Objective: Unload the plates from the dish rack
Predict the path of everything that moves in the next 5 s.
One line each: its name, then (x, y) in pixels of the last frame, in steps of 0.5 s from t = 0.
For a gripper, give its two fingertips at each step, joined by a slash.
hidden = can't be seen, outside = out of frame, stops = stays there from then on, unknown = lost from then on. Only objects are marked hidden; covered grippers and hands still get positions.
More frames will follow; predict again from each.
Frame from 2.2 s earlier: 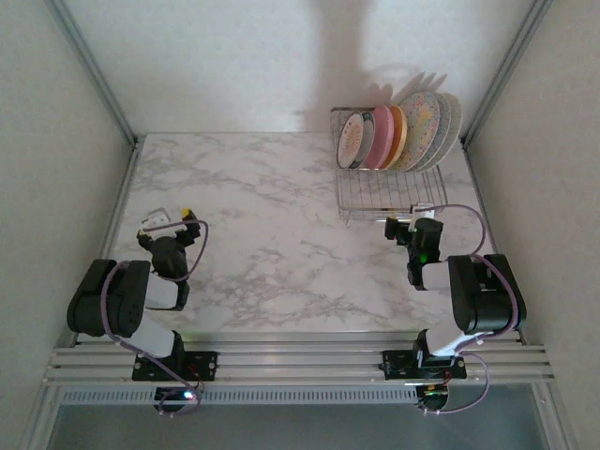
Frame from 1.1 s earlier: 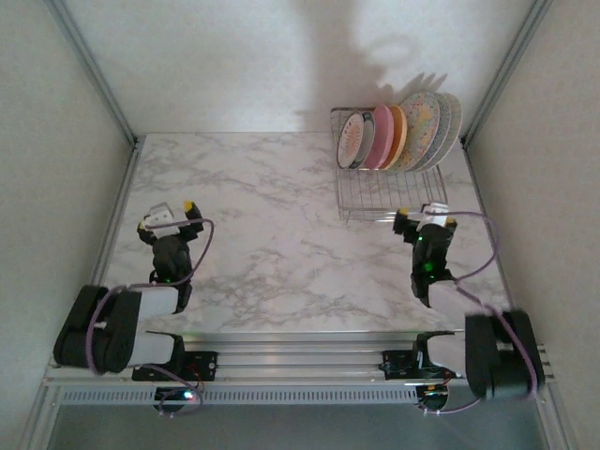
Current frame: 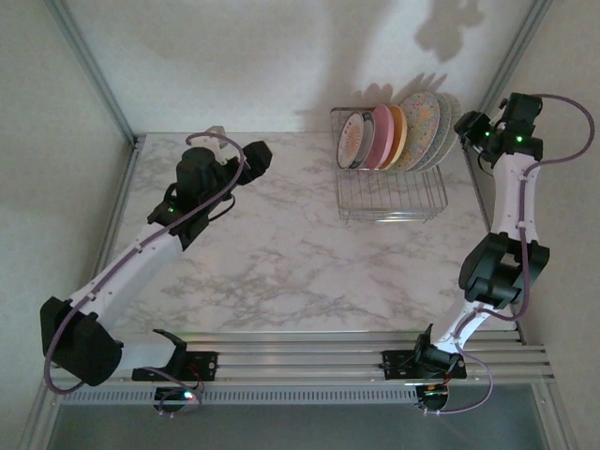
cream plaid plate: (437, 132) (437, 132) (437, 132) (437, 132) (437, 132) (437, 132) (437, 132) (438, 132) (438, 132) (441, 128) (446, 122)
robot's left gripper: (240, 159)/(265, 146) (239, 157)/(265, 145) (241, 157)/(267, 146) (240, 156)/(265, 145) (241, 157)/(266, 145) (243, 158)/(268, 146) (246, 159)/(271, 148) (249, 159)/(274, 148) (249, 159)/(274, 148) (251, 154)/(276, 144) (255, 149)/(277, 139)
robot's right gripper: (462, 126)/(477, 141) (450, 140)/(461, 151) (449, 142)/(457, 151) (451, 133)/(457, 139) (450, 130)/(456, 135) (450, 132)/(456, 137) (450, 134)/(454, 137) (446, 139)/(448, 141) (447, 139)/(448, 140) (448, 138)/(449, 138) (455, 130)/(456, 130)

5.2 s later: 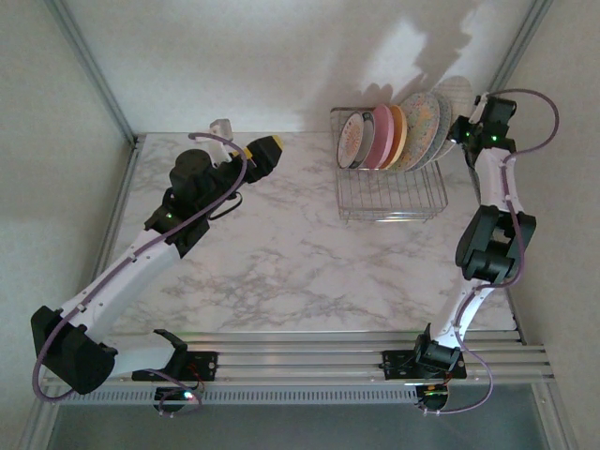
cream plaid plate: (447, 120) (453, 123) (463, 126) (476, 130) (479, 136) (413, 147) (363, 147) (344, 144) (340, 136) (319, 127) (267, 140)
robot's left gripper: (255, 149)/(278, 139) (256, 148)/(278, 139) (258, 148)/(280, 140) (263, 149)/(284, 141) (278, 158)/(297, 149) (298, 177)/(311, 164) (307, 176)/(316, 162) (311, 172)/(316, 165) (313, 161)/(313, 161) (297, 154)/(297, 153) (252, 167)/(252, 166)
robot's right gripper: (458, 127)/(459, 128) (465, 130)/(466, 131) (474, 138)/(475, 138) (483, 143)/(484, 144) (494, 160)/(495, 161) (433, 173)/(434, 174) (385, 164)/(385, 165) (372, 158)/(372, 159) (367, 155)/(368, 156) (373, 152)/(380, 168) (365, 171)/(386, 172)

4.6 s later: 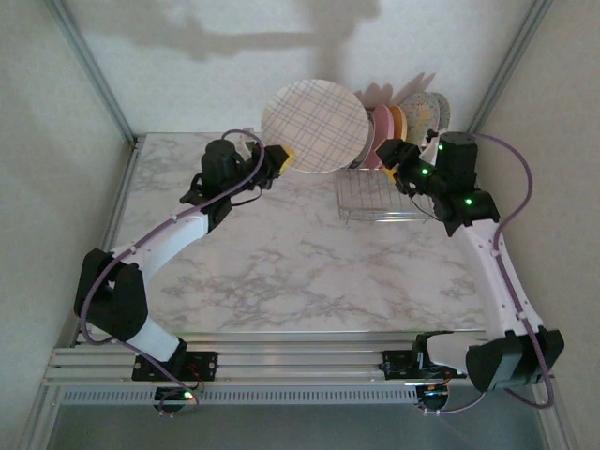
cream plaid plate: (315, 126) (264, 142) (265, 150) (266, 158) (267, 161) stops
robot's left gripper: (291, 154)/(292, 153) (250, 170)/(250, 169) (252, 186)/(252, 186) (256, 181)/(256, 180) (256, 182)/(256, 181) (256, 182)/(257, 178) (253, 187)/(258, 173) (248, 193)/(256, 174) (241, 206)/(252, 183) (248, 184)/(262, 165) (247, 177)/(263, 162)
robot's right gripper: (376, 151)/(385, 166) (360, 175)/(383, 175) (330, 186)/(358, 178) (325, 184)/(352, 176) (324, 184)/(351, 176) (323, 185)/(351, 176) (331, 179)/(362, 172) (398, 150)/(428, 162) (438, 137)/(457, 156) (452, 133)/(462, 145) (447, 125)/(455, 132)

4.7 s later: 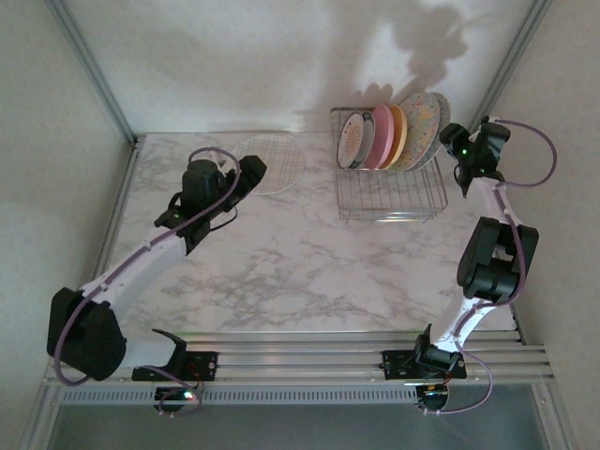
grey speckled plate: (426, 132) (426, 132) (426, 132) (426, 132) (426, 132) (425, 132) (427, 130) (437, 124) (447, 126) (445, 142) (444, 158)
robot's left gripper: (247, 181)/(263, 164) (249, 177)/(265, 162) (254, 166)/(271, 153) (258, 160)/(274, 147) (258, 158)/(274, 145) (259, 159)/(275, 146) (261, 151)/(276, 139) (266, 139)/(279, 128) (268, 134)/(280, 124) (283, 140)/(295, 129) (312, 160)/(322, 147)
robot's right gripper: (448, 130)/(458, 141) (445, 125)/(453, 131) (445, 127)/(451, 131) (440, 131)/(446, 134) (437, 134)/(440, 135) (438, 133)/(440, 134) (442, 132)/(443, 132) (449, 128)/(450, 128) (470, 127)/(472, 128) (486, 134)/(488, 135) (475, 172)/(476, 174)

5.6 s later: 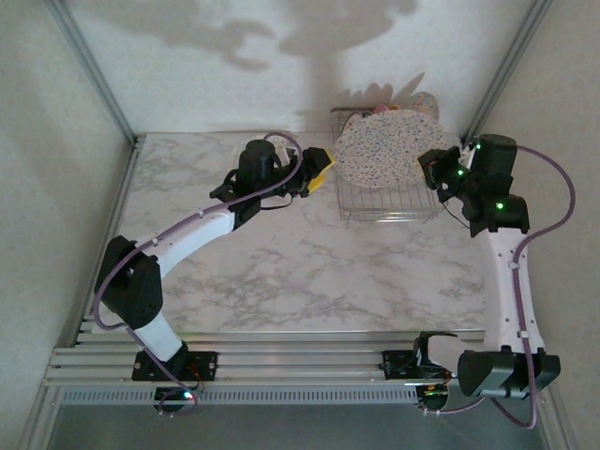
grey speckled plate: (390, 148) (365, 145) (340, 143) (315, 140) (278, 156) (263, 158) (265, 158) stops
robot's left gripper: (325, 176)/(334, 161) (331, 166)/(335, 158) (332, 155)/(333, 154) (291, 157)/(292, 156) (249, 175)/(249, 174) (251, 177)/(251, 176) (250, 174)/(250, 173) (253, 173)/(253, 172) (252, 174)/(252, 173) (252, 176)/(254, 169) (251, 182)/(256, 169)
robot's right gripper: (420, 159)/(420, 161) (396, 154)/(396, 155) (394, 148)/(395, 154) (371, 153)/(386, 165) (343, 184)/(367, 178) (339, 181)/(364, 174) stops

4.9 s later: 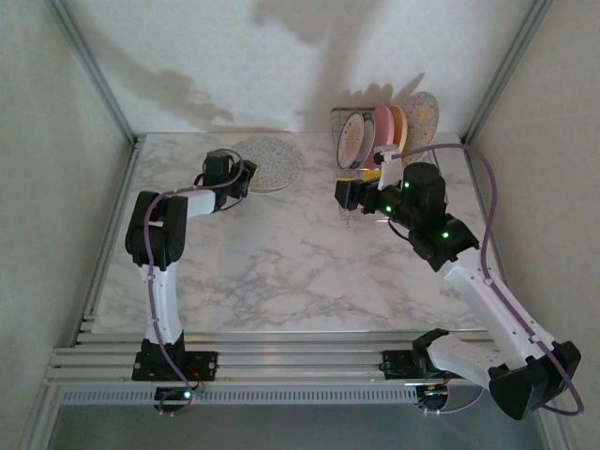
robot's left gripper: (251, 181)/(256, 169) (250, 186)/(256, 171) (247, 188)/(254, 172) (245, 190)/(253, 174) (241, 194)/(251, 176) (246, 172)/(258, 151) (266, 151)/(280, 137) (263, 133)/(273, 123) (265, 132)/(276, 123) (264, 132)/(275, 123) (260, 130)/(271, 121)
robot's right gripper: (337, 181)/(362, 175) (337, 181)/(362, 175) (337, 181)/(362, 176) (337, 181)/(362, 176) (341, 180)/(367, 175) (420, 148)/(446, 161) (429, 140)/(449, 152) (424, 135)/(439, 141) (422, 134)/(432, 137) (422, 136)/(426, 137) (423, 136)/(424, 136)

